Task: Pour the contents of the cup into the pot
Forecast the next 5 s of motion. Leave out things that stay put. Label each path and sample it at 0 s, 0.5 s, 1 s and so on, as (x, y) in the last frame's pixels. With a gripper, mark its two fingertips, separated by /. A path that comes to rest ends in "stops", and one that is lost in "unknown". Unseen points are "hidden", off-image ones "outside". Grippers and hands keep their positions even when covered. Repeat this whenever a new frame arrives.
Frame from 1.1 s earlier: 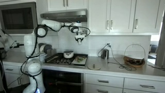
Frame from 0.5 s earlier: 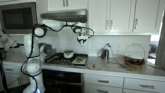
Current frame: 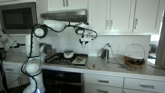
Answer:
clear plastic cup: (84, 45) (86, 49) (89, 52) (91, 54) (91, 55) (91, 56) (90, 58) (91, 59) (92, 59) stops
gripper: (85, 45)/(82, 45) (88, 48)/(85, 48) (90, 51)/(87, 51) (92, 53)/(90, 53) (93, 54)/(90, 54) (91, 54)/(89, 54) (91, 56)/(88, 56) (93, 56)/(91, 56) (95, 57)/(92, 57) (96, 58)/(93, 58) (96, 58)/(93, 59)

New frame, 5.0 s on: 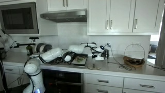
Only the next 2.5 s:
gripper: (96, 58)/(93, 59) (96, 58)/(92, 58) (97, 57)/(92, 58) (97, 56)/(93, 57) (96, 53)/(92, 53) (94, 51)/(89, 50)

